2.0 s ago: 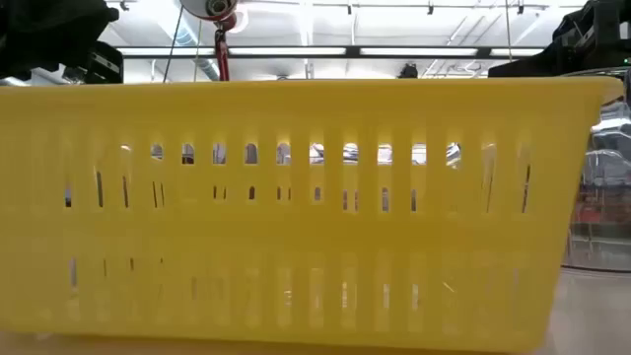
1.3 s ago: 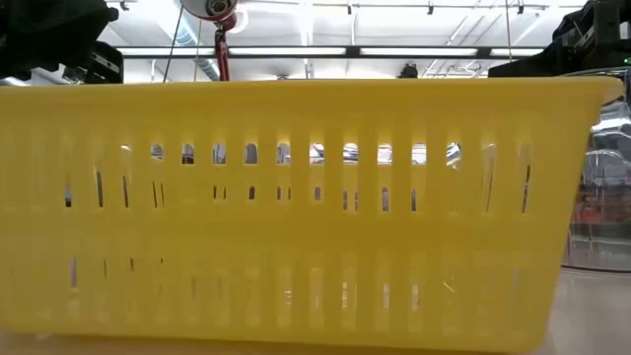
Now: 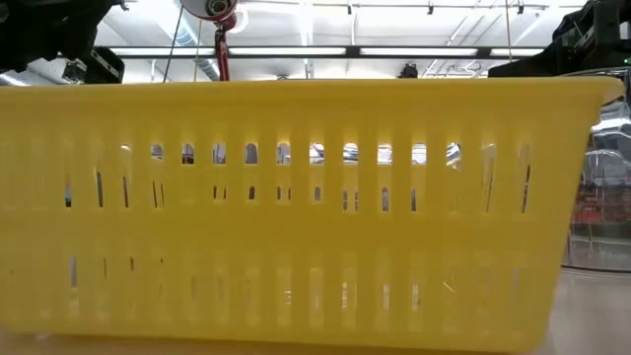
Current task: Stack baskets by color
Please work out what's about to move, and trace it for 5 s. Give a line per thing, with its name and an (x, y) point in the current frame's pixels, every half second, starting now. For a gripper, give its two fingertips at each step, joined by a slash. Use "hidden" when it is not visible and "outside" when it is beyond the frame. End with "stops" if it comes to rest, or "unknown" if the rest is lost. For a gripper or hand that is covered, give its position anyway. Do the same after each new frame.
dark gray basket: (202, 197) (202, 197) (202, 197) (202, 197) (202, 197) (202, 197) (202, 197) (202, 197) (217, 176) (236, 150) (255, 124)
robot's left gripper: outside outside (148, 50)/(139, 37) (151, 34)/(131, 2) (170, 102)/(148, 83) (172, 166)/(157, 158) (155, 228)/(139, 233) (141, 234)/(140, 234) (134, 142)/(133, 142) (198, 98)/(198, 98) (257, 130)/(257, 130)

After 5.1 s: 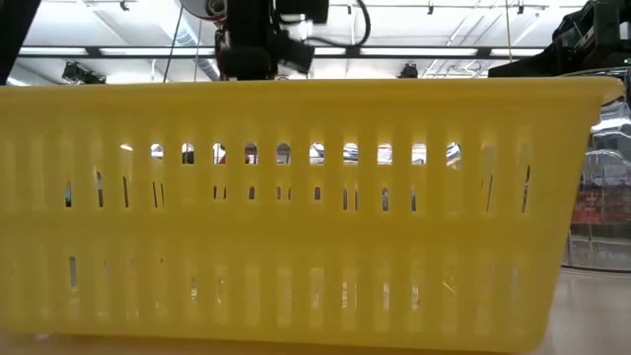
dark gray basket: (258, 118) (276, 149) (276, 173) hidden hidden hidden hidden hidden hidden hidden hidden
dark gray basket: (104, 212) (104, 212) (104, 212) (104, 212) (104, 212) (104, 212) (104, 212) (104, 212) (118, 182) (192, 116) (234, 123)
robot's left gripper: (259, 141)/(259, 141) (275, 155)/(275, 155) (266, 173)/(266, 173) (270, 171)/(270, 172) (241, 138)/(238, 136) (165, 138)/(159, 136) (121, 167)/(103, 169) (99, 198)/(85, 201) (104, 169)/(103, 169) (202, 102)/(202, 102) (267, 99)/(267, 99)

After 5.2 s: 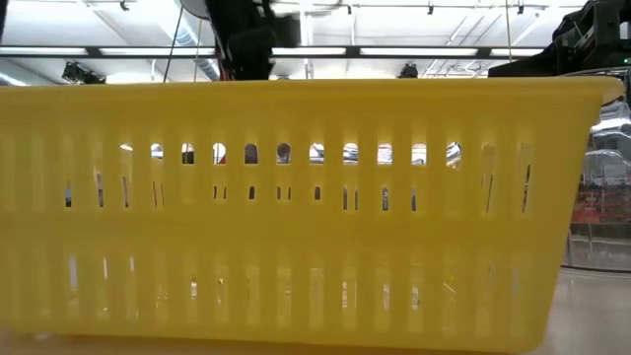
dark gray basket: (251, 126) (256, 163) (252, 170) (252, 181) stops
robot's left gripper: (272, 124)/(272, 124) (265, 161)/(265, 161) (259, 133)/(259, 133) (257, 154)/(257, 153) (267, 124)/(269, 119) (252, 89)/(245, 77) (166, 31)/(155, 2) outside outside outside outside

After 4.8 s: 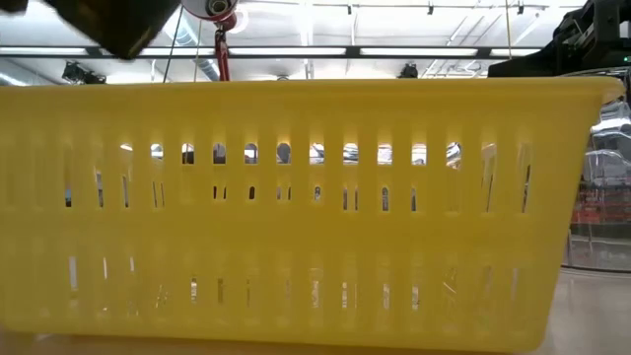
robot's left gripper: outside outside outside outside outside outside outside outside (94, 82)/(144, 43) (78, 186)/(146, 164) (115, 237)/(137, 236)

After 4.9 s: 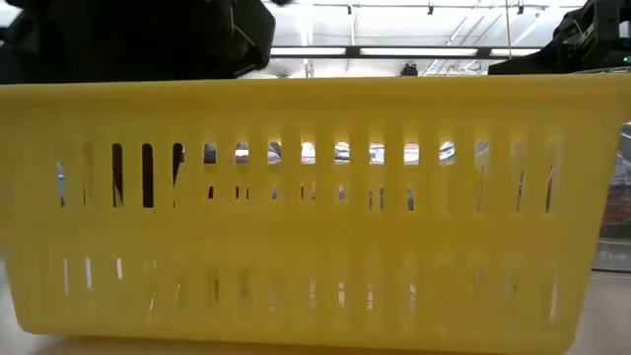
yellow slotted basket: (306, 211) (158, 197) (113, 20) hidden (3, 109) (6, 127) (7, 128) (7, 118) (8, 107) (16, 114) (13, 148)
yellow slotted basket: hidden hidden (4, 185) (4, 185) hidden (2, 176) (3, 177) (3, 174) (3, 172) (10, 195) (13, 200)
robot's left gripper: (114, 235)/(143, 231) (76, 155)/(77, 155) outside outside outside outside outside outside outside outside outside

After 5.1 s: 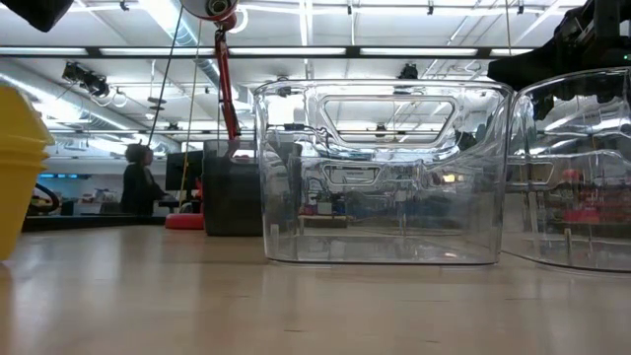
yellow slotted basket: (12, 156) (12, 172) (12, 185) stops
clear plastic bin: (383, 173) (383, 173) (383, 173) (383, 173) (383, 173) (391, 174) (413, 178) stops
robot's left gripper: outside outside (161, 53)/(159, 45) (194, 62)/(164, 46) (193, 145)/(168, 128) (265, 109)/(256, 96) (289, 109)/(280, 82) (292, 72)/(285, 50) (312, 52)/(305, 28) (372, 37)/(375, 31) (341, 91)/(343, 89)

